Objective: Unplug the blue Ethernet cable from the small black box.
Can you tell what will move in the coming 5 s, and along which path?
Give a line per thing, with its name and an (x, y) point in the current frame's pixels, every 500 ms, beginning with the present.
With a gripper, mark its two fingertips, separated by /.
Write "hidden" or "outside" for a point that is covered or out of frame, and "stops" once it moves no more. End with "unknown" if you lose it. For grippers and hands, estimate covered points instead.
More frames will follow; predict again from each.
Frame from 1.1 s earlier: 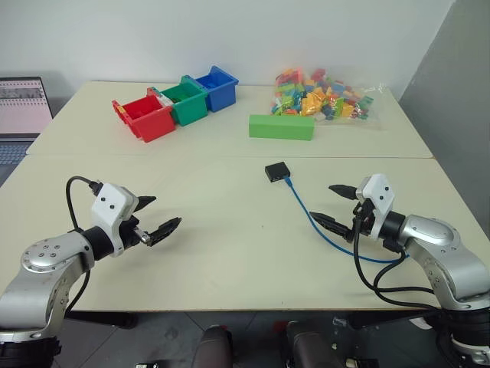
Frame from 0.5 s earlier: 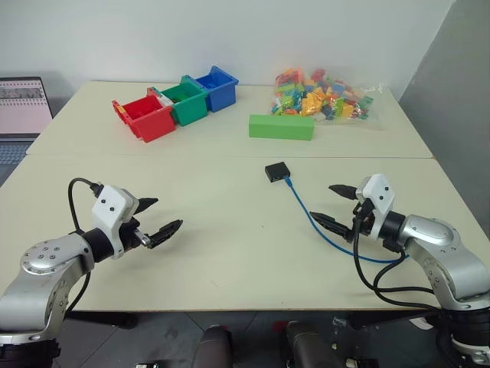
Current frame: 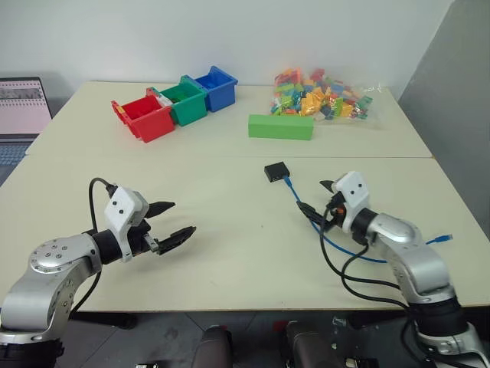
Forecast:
small black box: (277, 171) (277, 171) (276, 171) (272, 176) (238, 200) (229, 213) (226, 213) (224, 217) (222, 228) (222, 233) (221, 234)
blue Ethernet cable: (349, 252) (349, 252) (349, 253) (350, 252) (349, 247) (346, 245) (344, 243) (344, 245) (344, 248) stops
left gripper: (175, 204)/(196, 228) (194, 201)/(211, 230) (195, 203)/(212, 233) (194, 208)/(210, 234) (204, 211)/(215, 230) (219, 211)/(226, 226) (218, 213)/(224, 221) (218, 217)/(223, 225) (215, 226)/(220, 235) (216, 231)/(221, 240) (215, 232)/(220, 241)
right gripper: (319, 182)/(296, 202) (295, 178)/(278, 188) (291, 181)/(284, 186) (289, 181)/(286, 186) (261, 191)/(260, 197) (251, 199)/(252, 206) (248, 199)/(249, 208) (246, 199)/(246, 218) (246, 199)/(243, 223) (238, 211)/(235, 229) (236, 218)/(234, 234)

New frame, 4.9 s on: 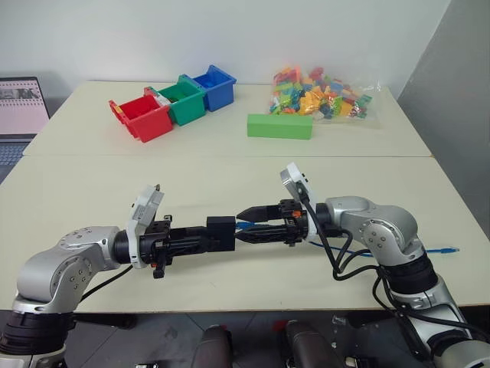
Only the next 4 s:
small black box: (221, 234) (221, 234) (222, 239) (220, 242) (209, 233) (206, 199) (202, 166) (196, 161) (190, 163)
blue Ethernet cable: (345, 251) (345, 250) (346, 255) (353, 254) (376, 250) (383, 251) (389, 253) stops
left gripper: (215, 232)/(220, 241) (215, 232)/(220, 241) (215, 236)/(220, 246) (214, 240)/(219, 249) (204, 232)/(210, 240) (201, 198)/(209, 205) (197, 165)/(207, 169) (179, 172)/(196, 178) (158, 191)/(181, 200)
right gripper: (236, 217)/(234, 235) (236, 222)/(234, 231) (238, 228)/(236, 234) (247, 226)/(246, 232) (276, 194)/(274, 200) (274, 177)/(265, 189) (272, 161)/(256, 179) (277, 165)/(261, 185) (283, 173)/(267, 193)

